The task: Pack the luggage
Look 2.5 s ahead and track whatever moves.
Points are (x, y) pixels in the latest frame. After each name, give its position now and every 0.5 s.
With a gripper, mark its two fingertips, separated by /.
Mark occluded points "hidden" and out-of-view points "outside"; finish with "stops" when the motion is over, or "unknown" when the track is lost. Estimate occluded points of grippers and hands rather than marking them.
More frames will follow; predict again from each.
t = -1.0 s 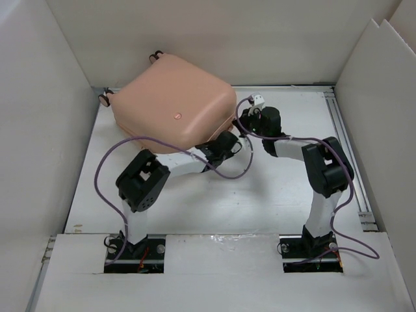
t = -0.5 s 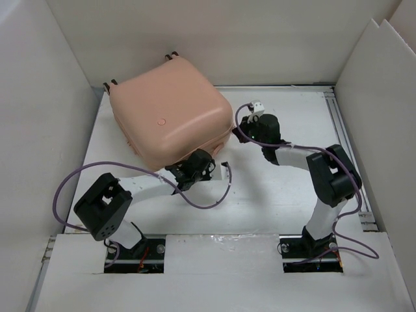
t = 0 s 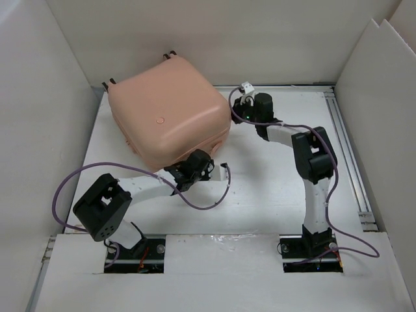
robot's left gripper: (198, 166)/(198, 170) (194, 161)/(195, 171) (185, 105)/(197, 114) (94, 120)/(107, 117) (103, 135)/(116, 131) (68, 129)/(84, 124)
robot's right gripper: (227, 111)/(227, 111) (221, 109)/(221, 109) (222, 109)/(222, 109) (222, 111)/(222, 111) (226, 114)/(239, 108) (280, 102)/(301, 100)

